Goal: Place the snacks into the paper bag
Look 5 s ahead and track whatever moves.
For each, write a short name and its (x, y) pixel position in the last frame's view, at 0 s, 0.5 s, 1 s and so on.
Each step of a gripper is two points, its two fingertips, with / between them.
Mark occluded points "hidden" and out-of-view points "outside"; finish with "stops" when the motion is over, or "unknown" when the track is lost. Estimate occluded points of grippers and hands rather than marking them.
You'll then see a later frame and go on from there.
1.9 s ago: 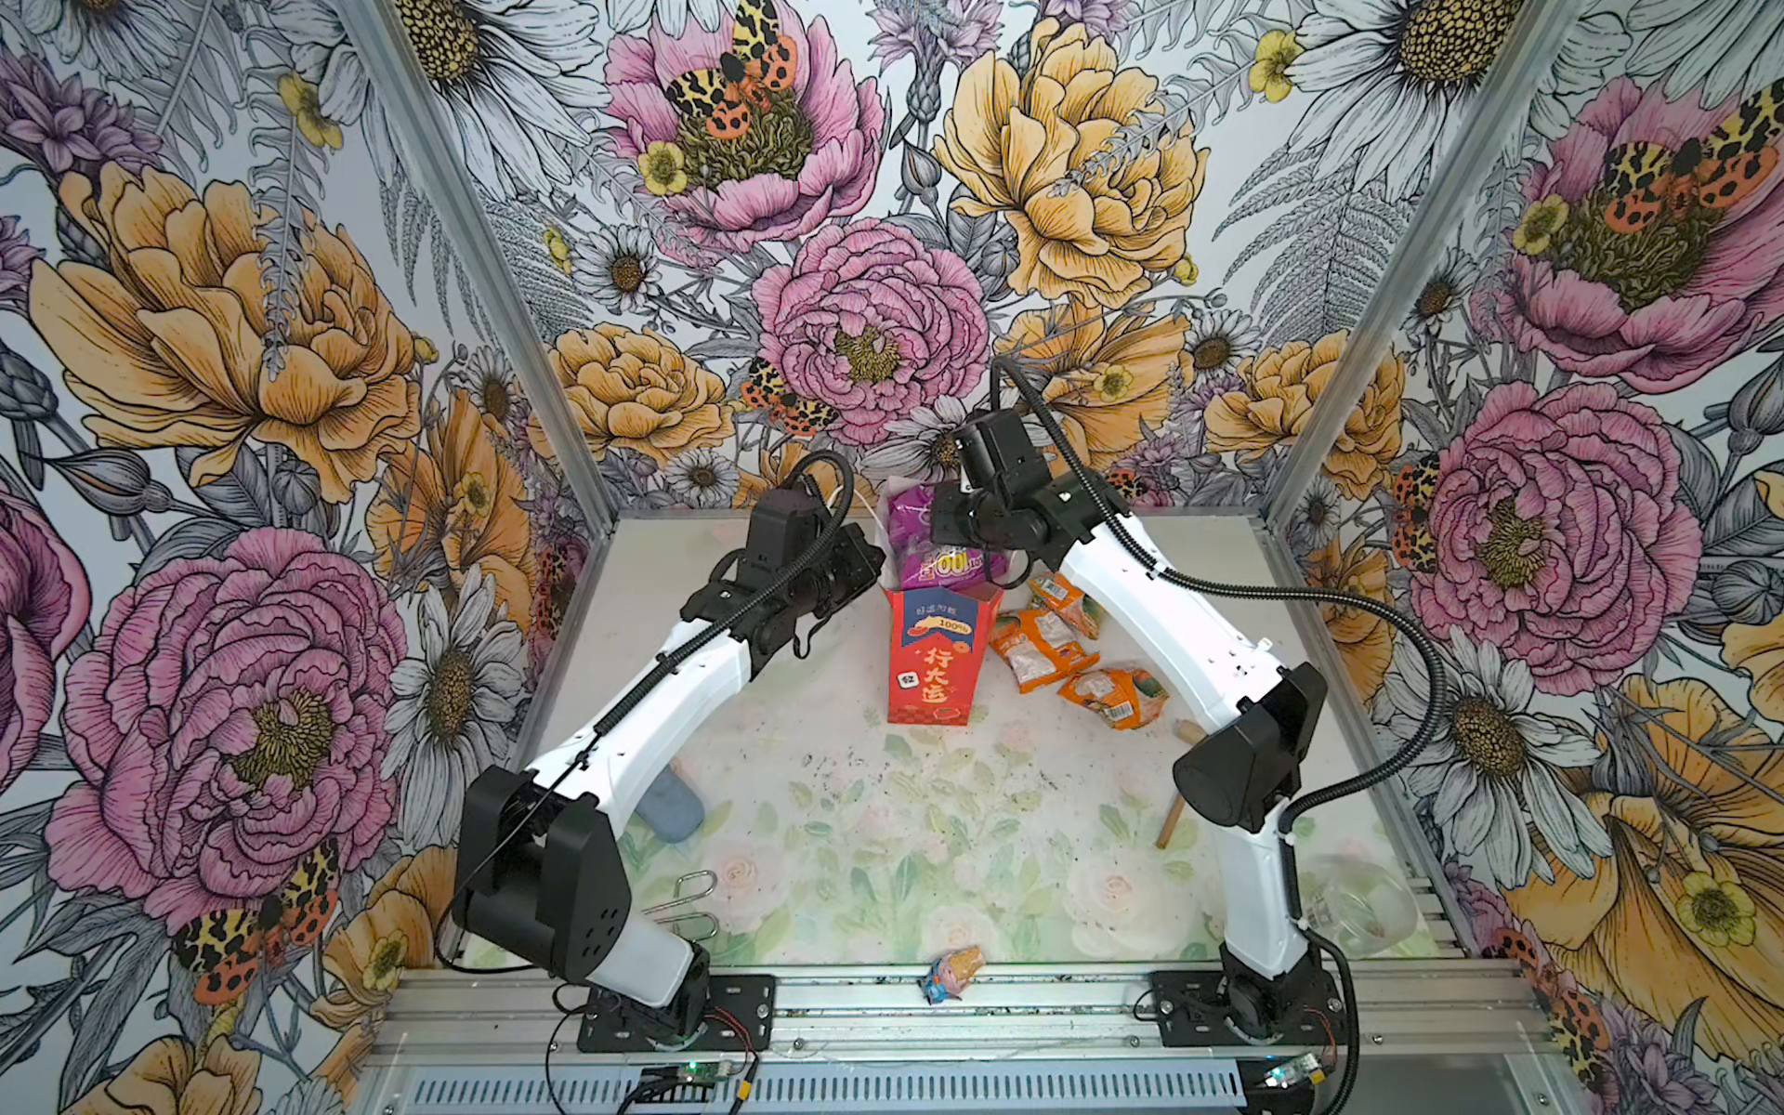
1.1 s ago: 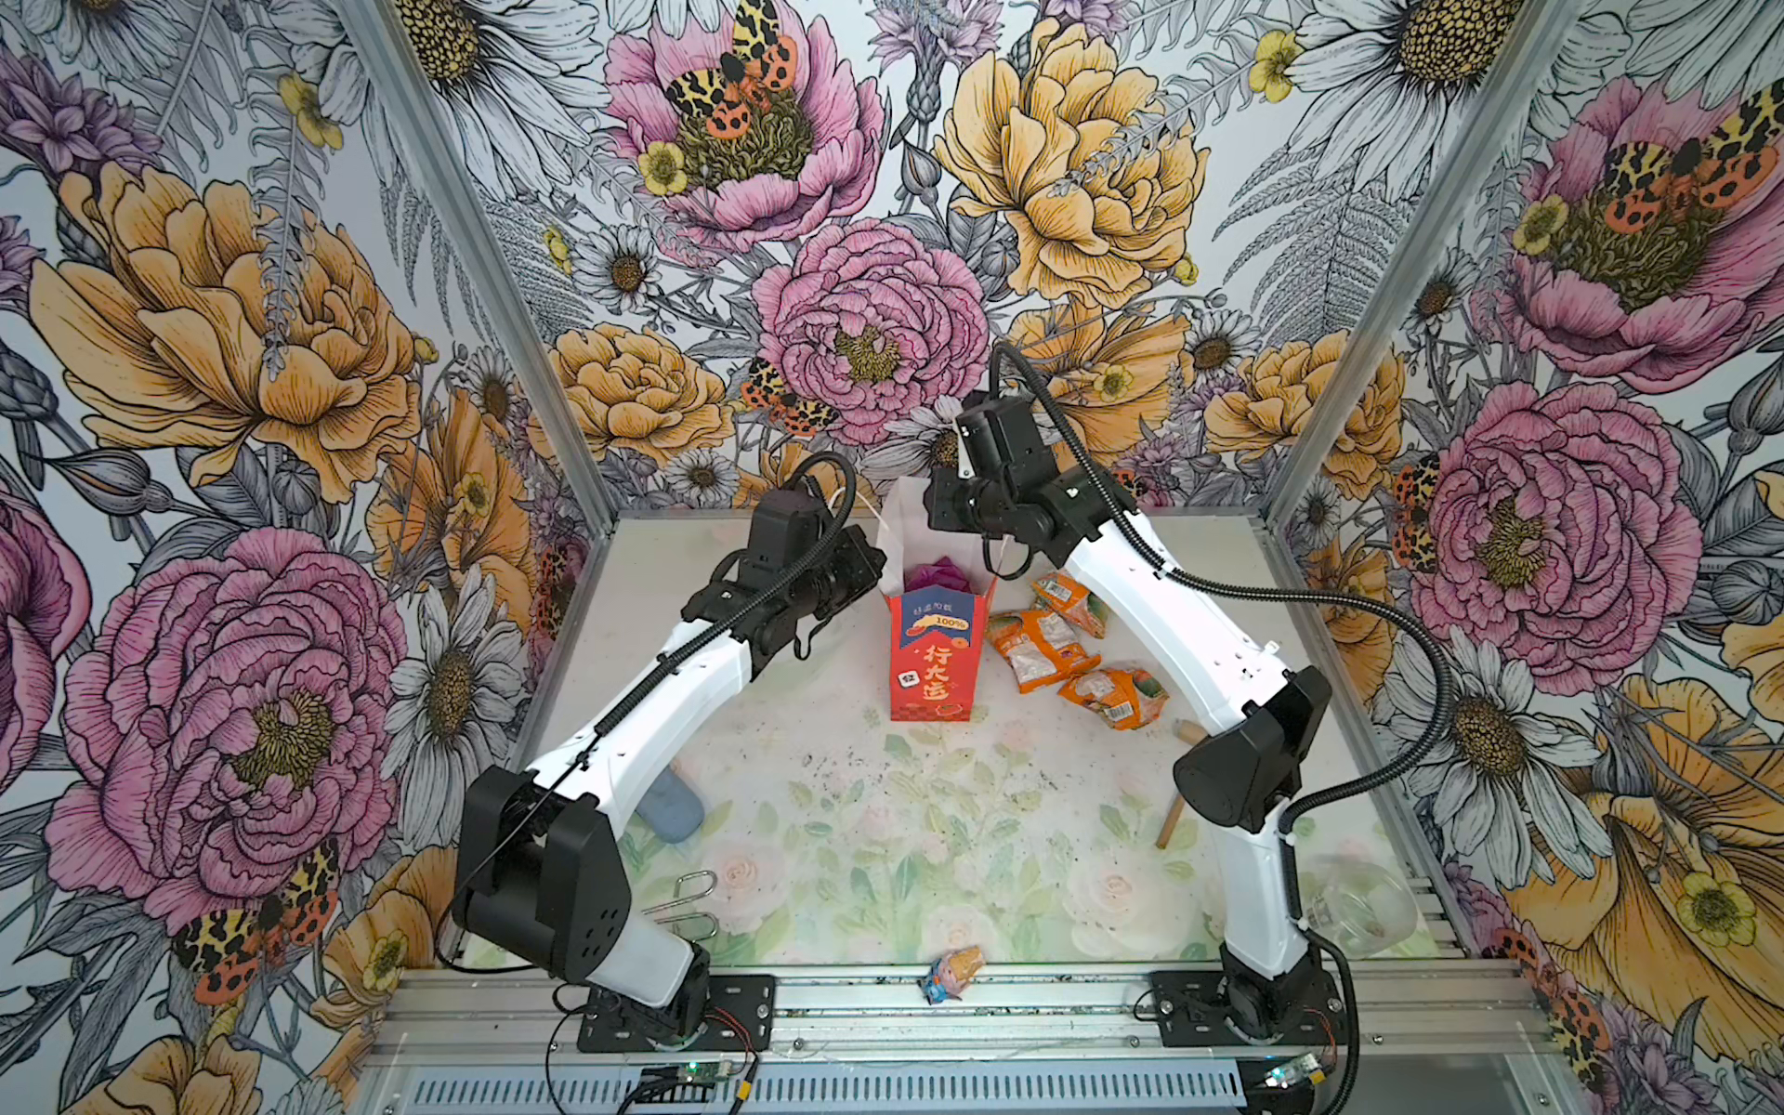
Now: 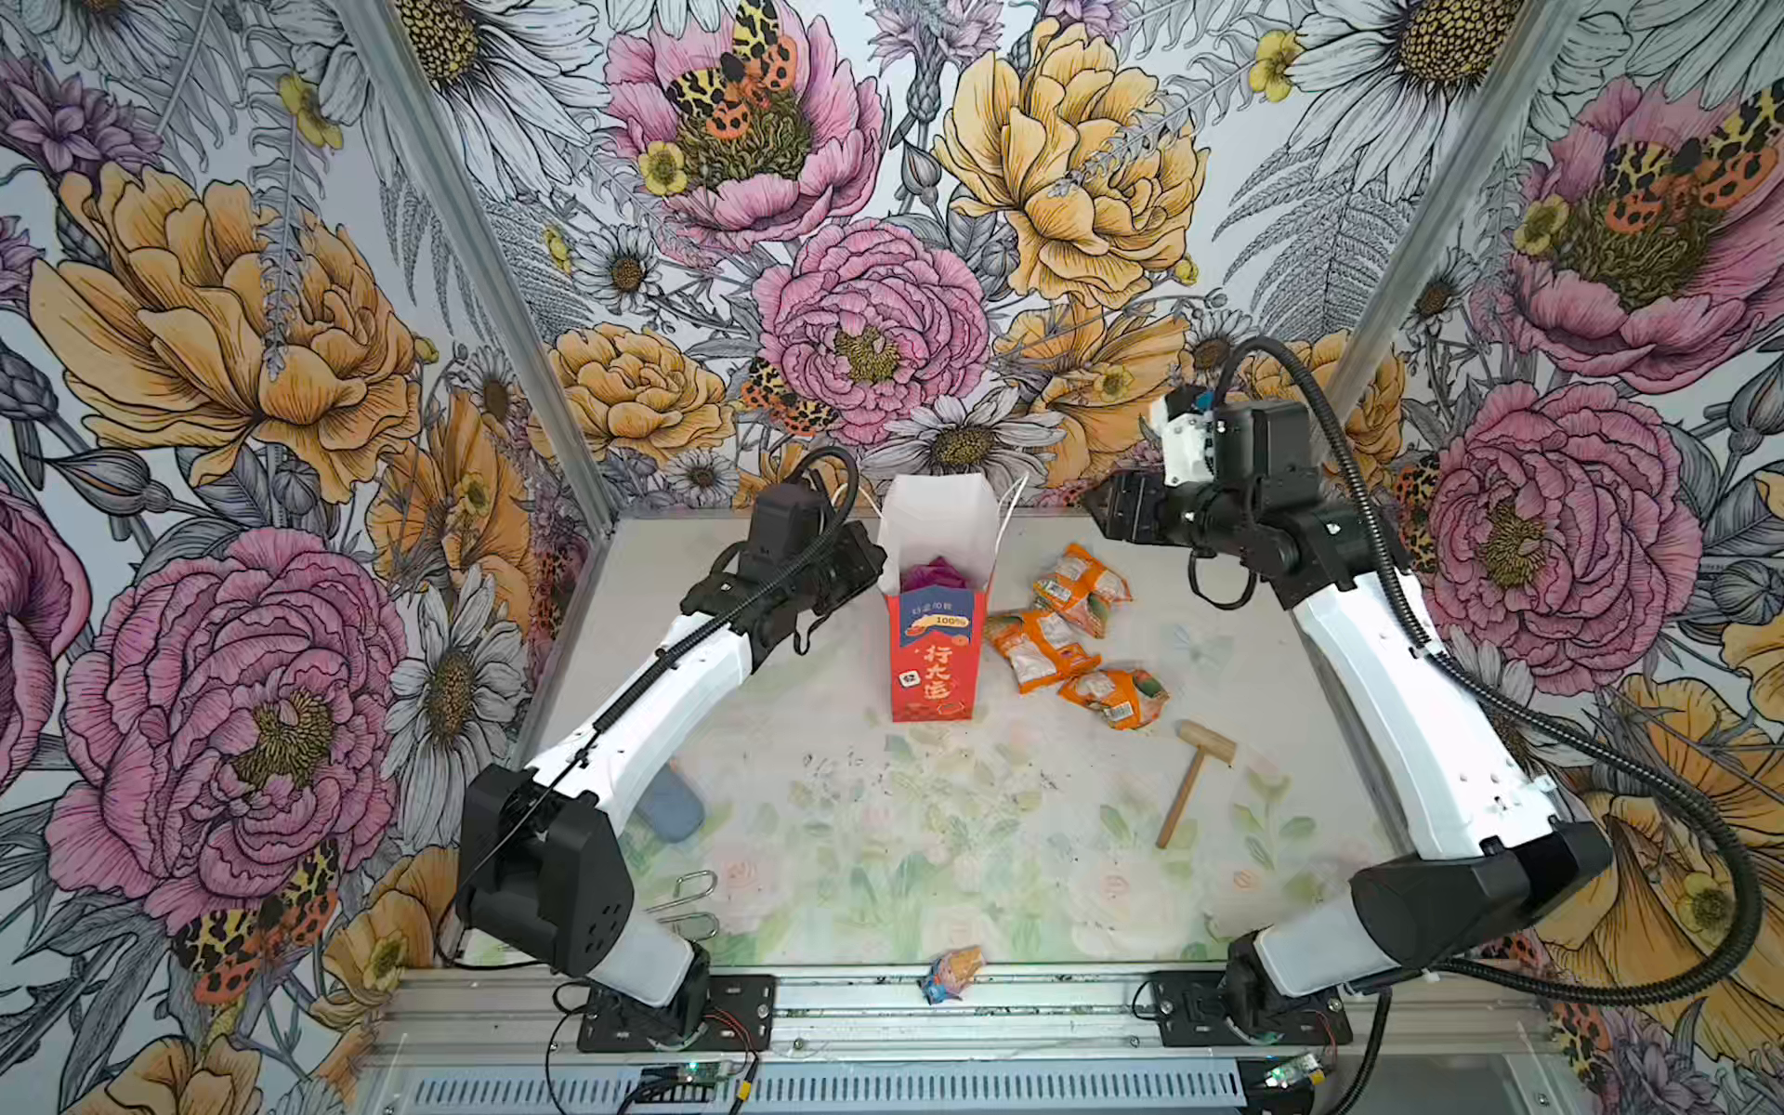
robot's right gripper: (1085, 498)/(1136, 503) (1119, 544)/(1166, 562) (1100, 573)/(1141, 596) (1095, 566)/(1131, 594) (1088, 578)/(1122, 608) (1084, 569)/(1115, 600) (1081, 579)/(1113, 610) (1078, 580)/(1108, 610) (1084, 584)/(1097, 597) stops

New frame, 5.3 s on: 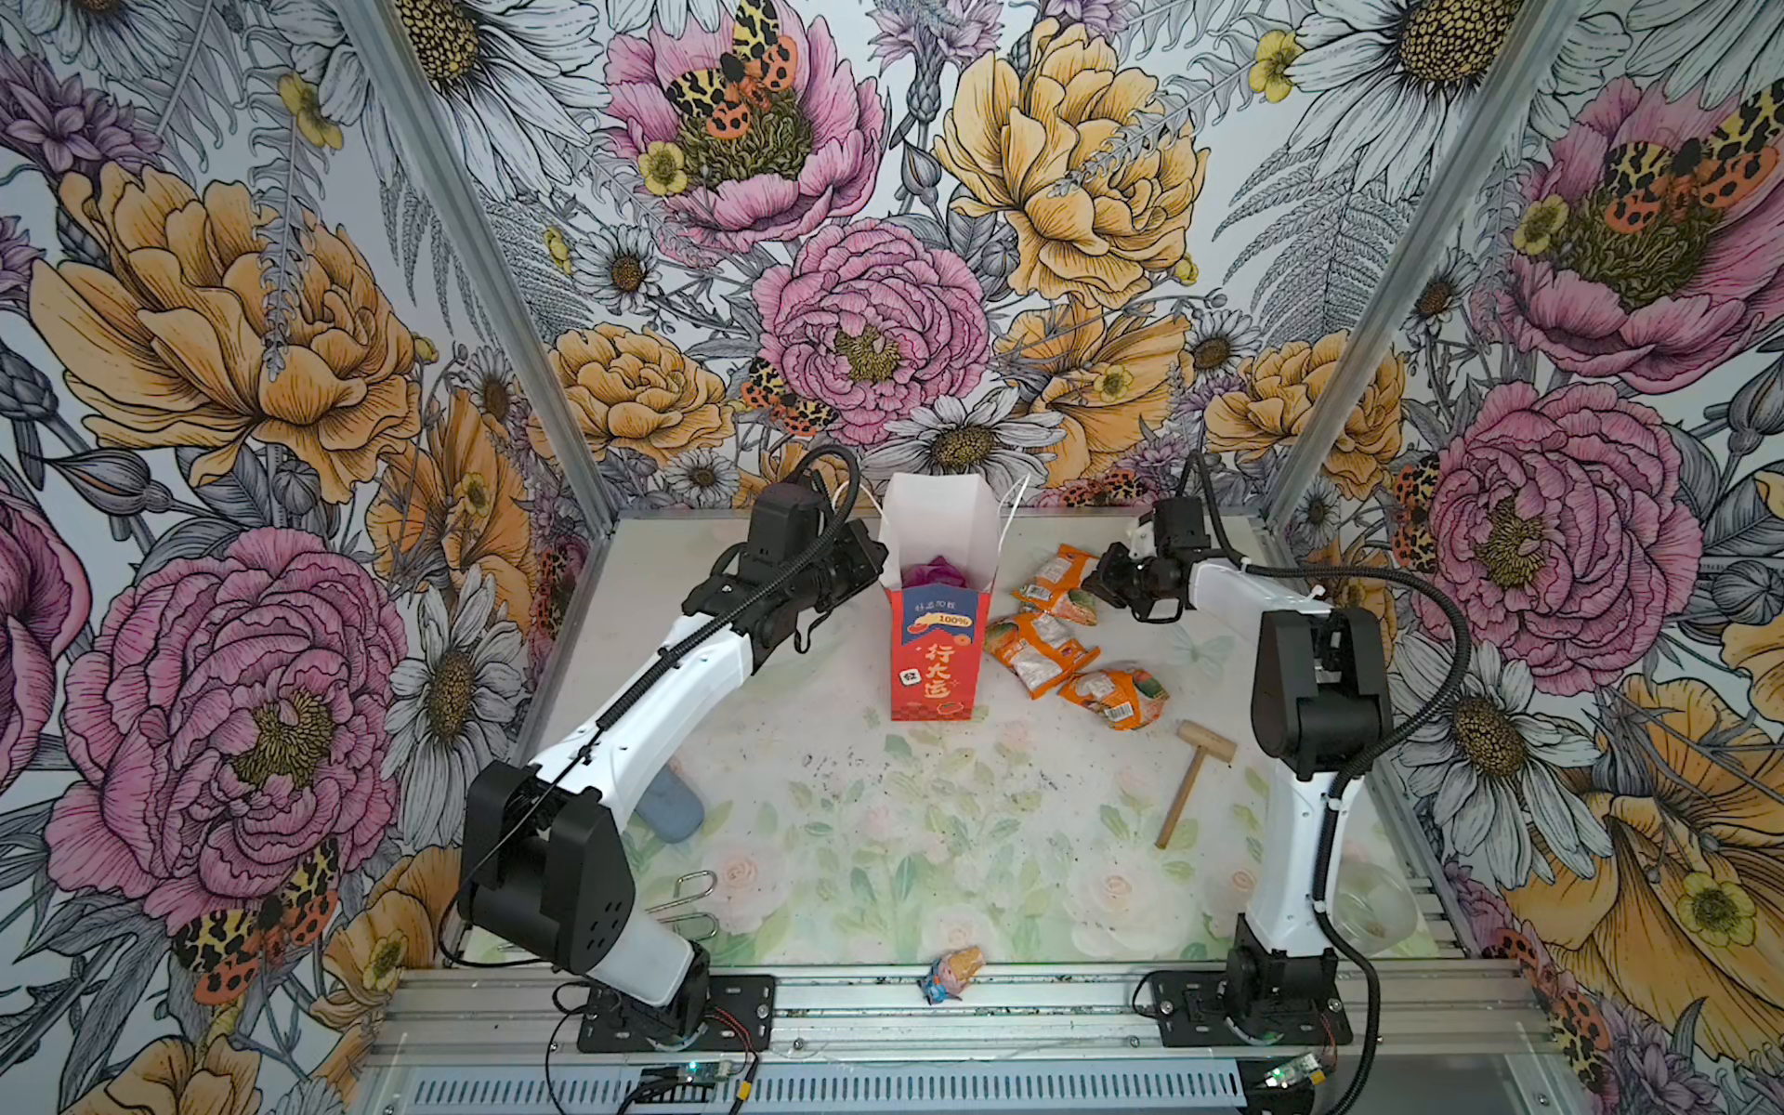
orange snack packet: (1059, 585) (1070, 566) (1086, 493) (1107, 357) (1026, 352) (984, 410) (945, 472) (947, 492) (948, 509) (943, 519) (937, 532)
robot's right gripper: (1084, 583)/(1085, 584) (1090, 567)/(1091, 568) (1110, 500)/(1111, 501) (1127, 373)/(1127, 373) (1053, 356)/(1053, 356) (963, 429)/(963, 429) (955, 481)/(956, 481) (964, 499)/(965, 499) (966, 510)/(967, 510) (958, 524)/(958, 524) (946, 536)/(947, 536)

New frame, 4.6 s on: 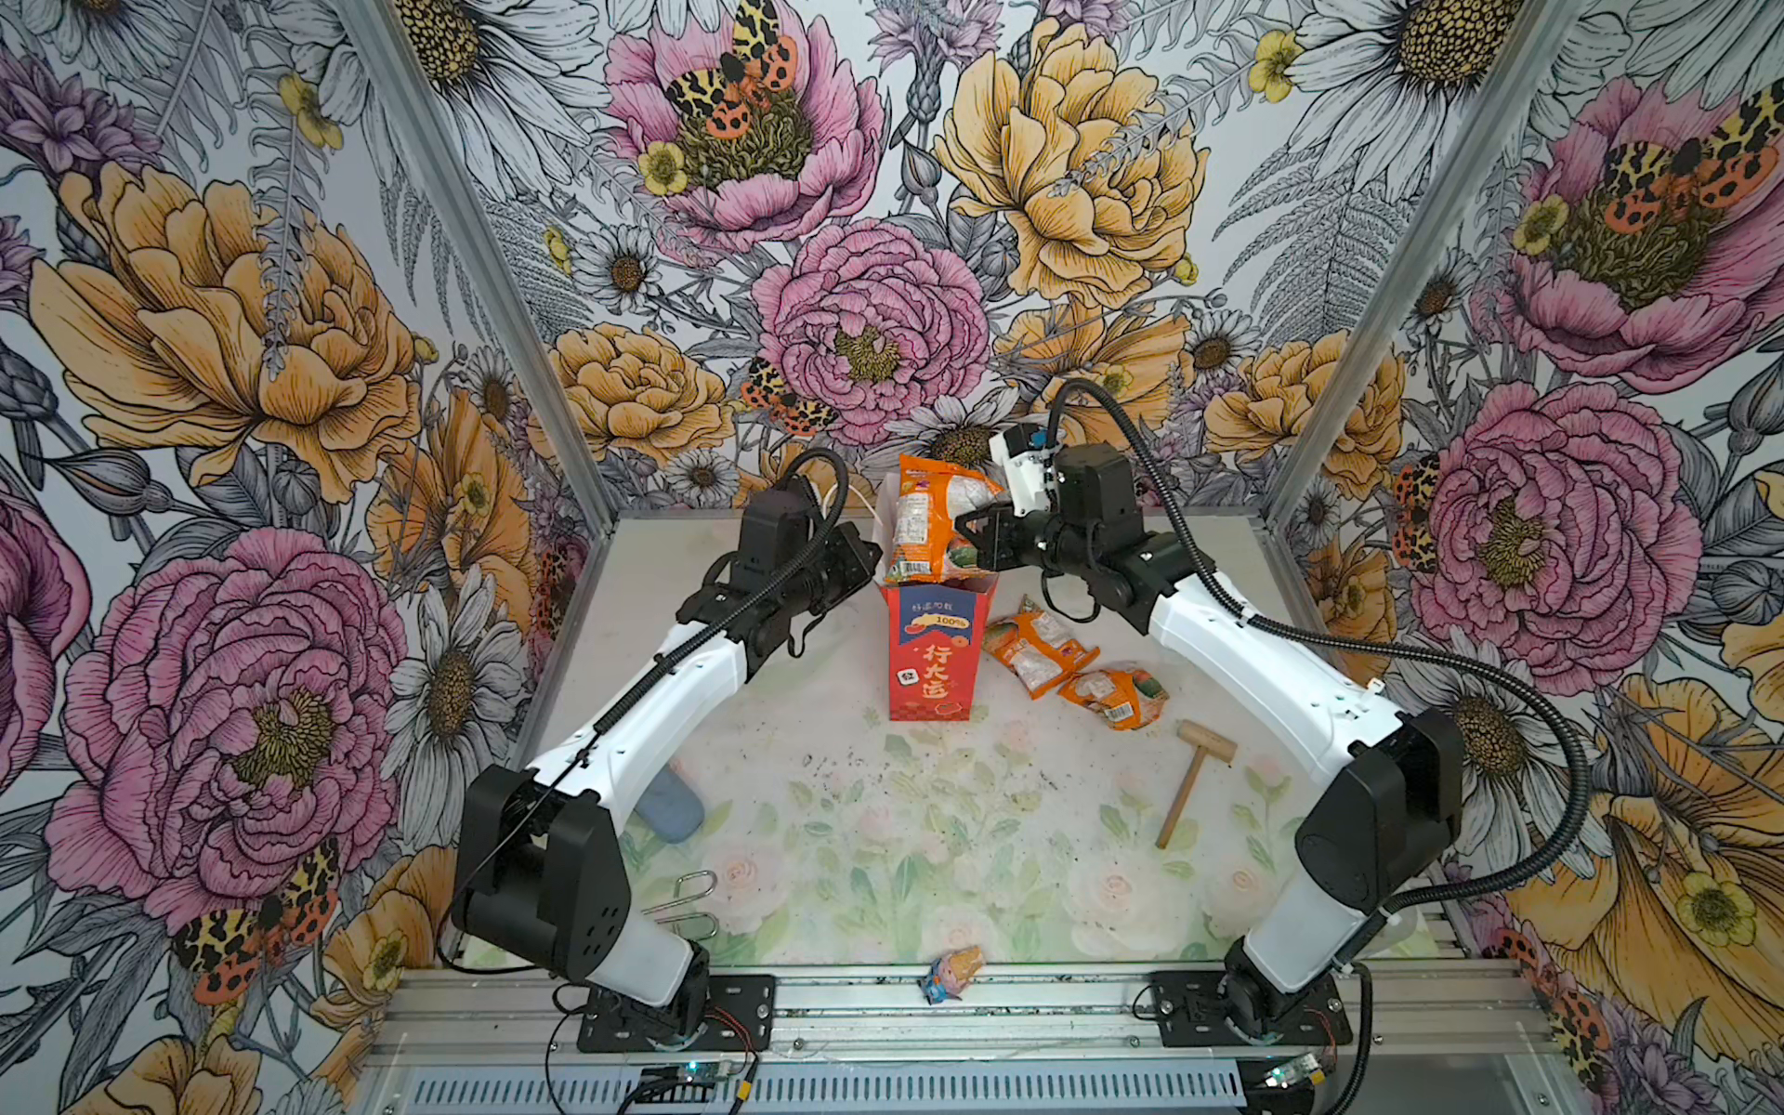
orange snack packet: (942, 521) (939, 535) (943, 549) (936, 574) stops
robot's right gripper: (956, 523)/(957, 523) (953, 546)/(954, 545) (957, 551)/(958, 551) (944, 548)/(959, 544) (940, 542)/(969, 535) (995, 506)/(1041, 497) (1086, 491)/(1142, 493) (1127, 511)/(1189, 522) (1115, 547)/(1179, 556) (1094, 582)/(1161, 591) (1084, 627)/(1149, 635)

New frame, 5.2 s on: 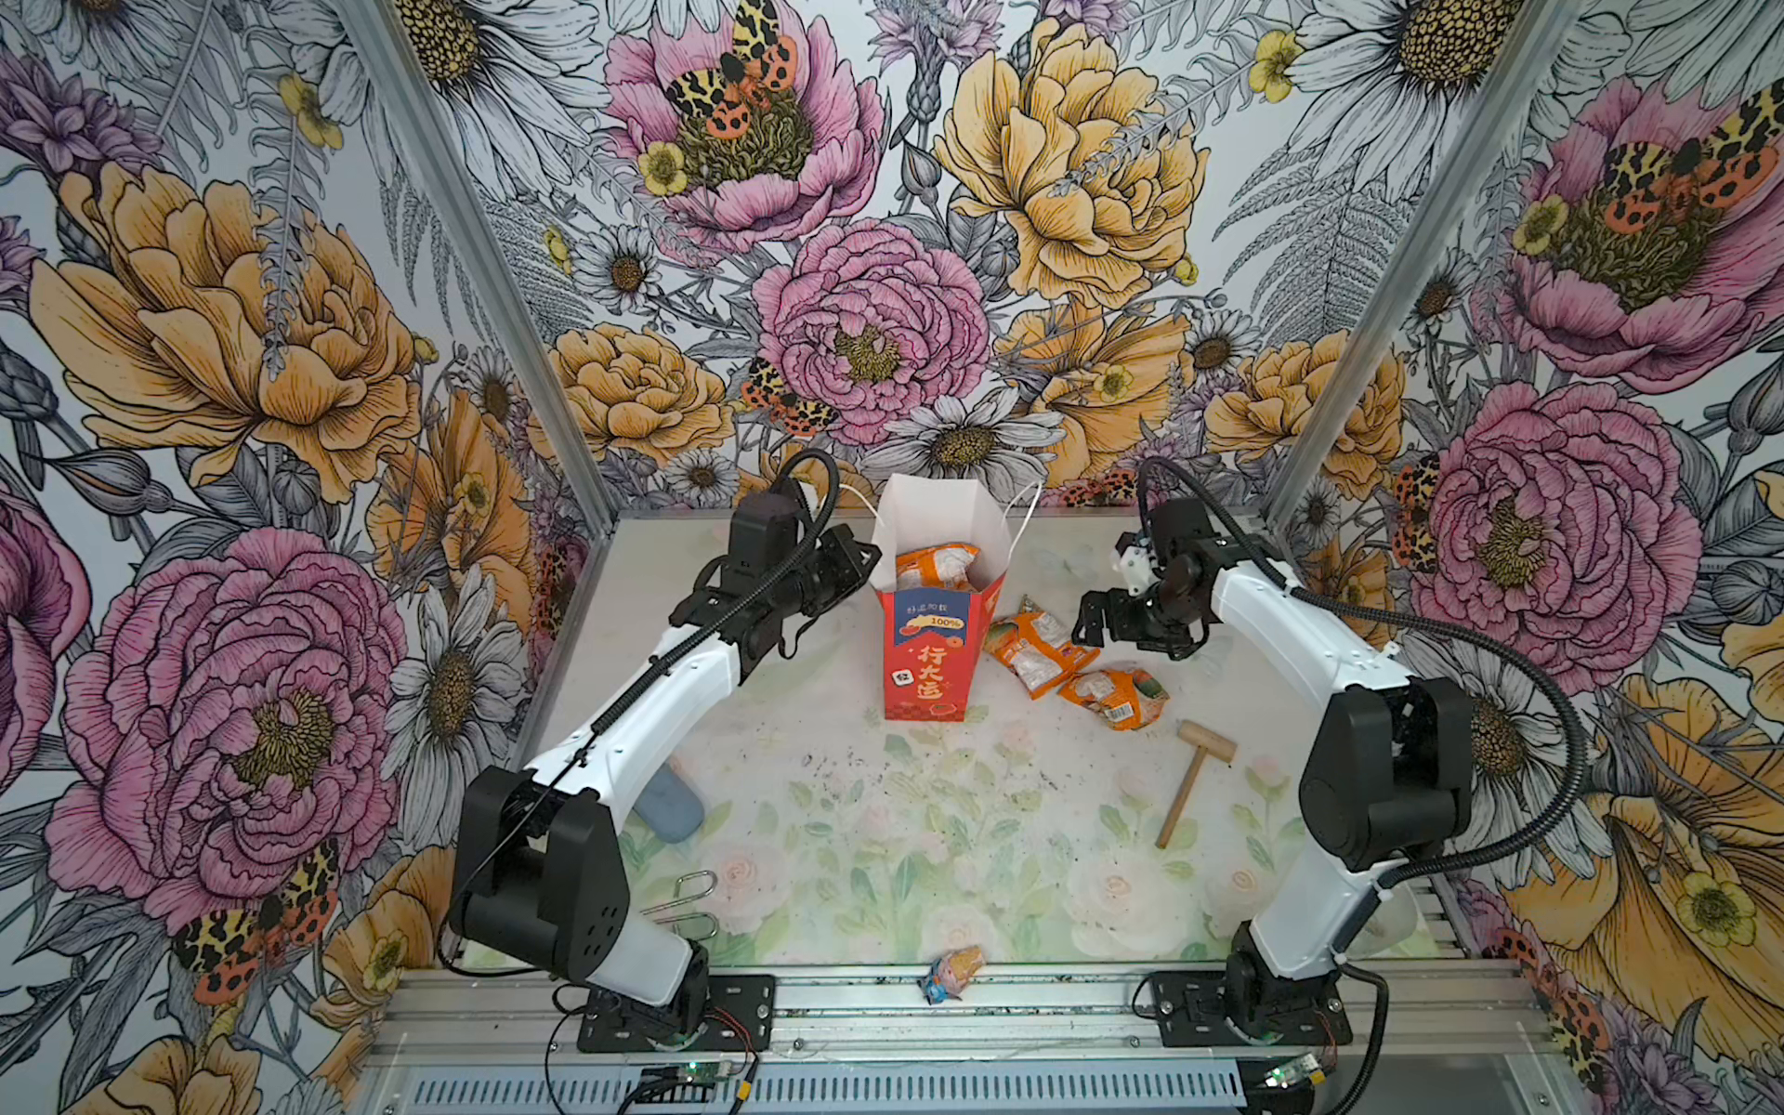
orange snack packet: (1040, 649) (1040, 649) (1040, 649) (1037, 649) (1034, 649) (1034, 648) (1034, 642) (1036, 638) (1046, 606) (1061, 548) (1090, 448)
robot's right gripper: (1074, 640)/(1136, 645) (1041, 648)/(1092, 635) (1032, 655)/(1083, 638) (1031, 661)/(1082, 643) (1030, 665)/(1080, 647) (1039, 662)/(1074, 649) (1053, 649)/(1059, 647) (1057, 646)/(1061, 646) (1066, 623)/(1070, 623) (1086, 560)/(1091, 560) (1116, 457)/(1121, 458)

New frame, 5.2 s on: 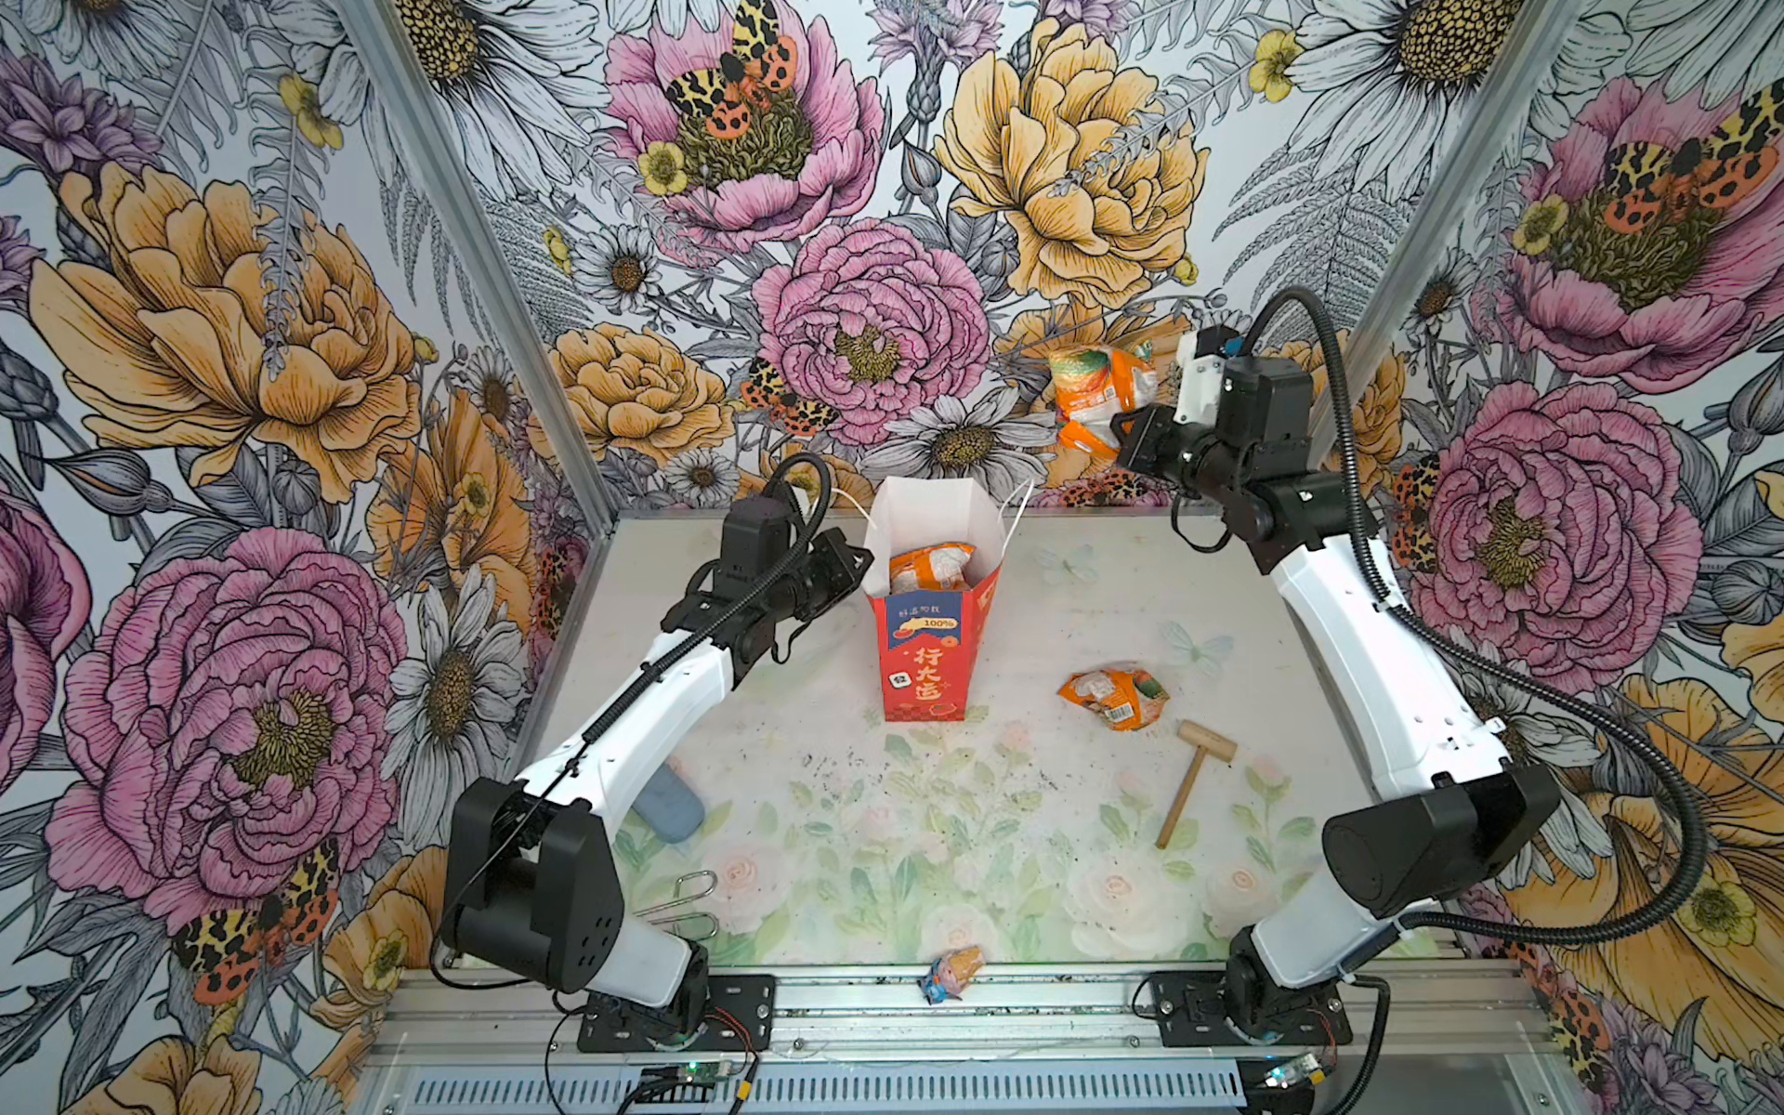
orange snack packet: (1101, 407) (984, 371) (937, 396) (939, 427) (927, 461) (925, 486) (926, 506) (914, 515) (900, 521) (907, 531) (919, 542)
robot's right gripper: (1114, 421)/(1119, 422) (1005, 367)/(1009, 368) (951, 421)/(956, 422) (958, 456)/(963, 458) (945, 481)/(949, 483) (939, 513)/(944, 516) (945, 523)/(950, 526) (937, 517)/(942, 519) (929, 510)/(948, 516) (924, 501)/(954, 510) (907, 490)/(938, 494)

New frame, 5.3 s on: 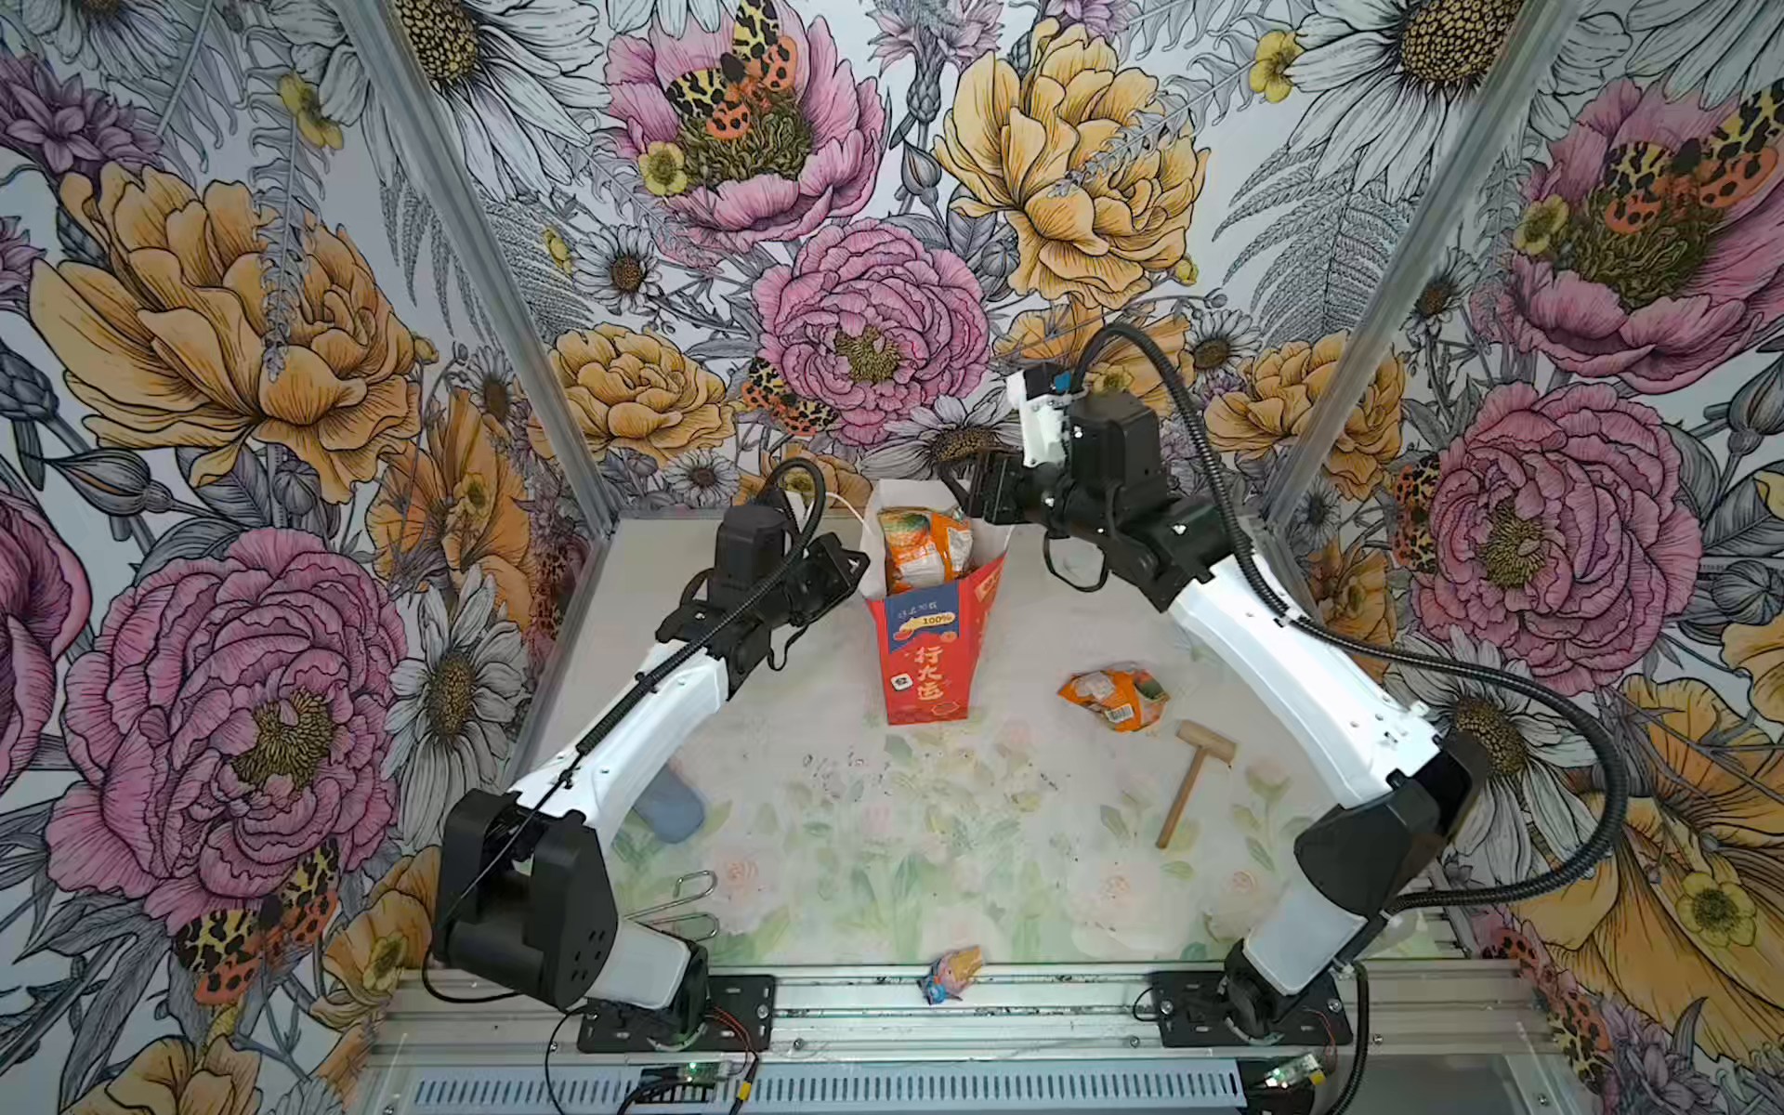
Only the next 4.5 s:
robot's right gripper: (943, 467)/(984, 468) (1088, 498)/(1141, 514) (1103, 614)/(1181, 610) (1100, 657)/(1170, 643) (1094, 677)/(1161, 661) (1089, 692)/(1153, 677) (1087, 704)/(1151, 690) (1087, 716)/(1148, 703) (1085, 716)/(1141, 705) (1087, 715)/(1126, 709)

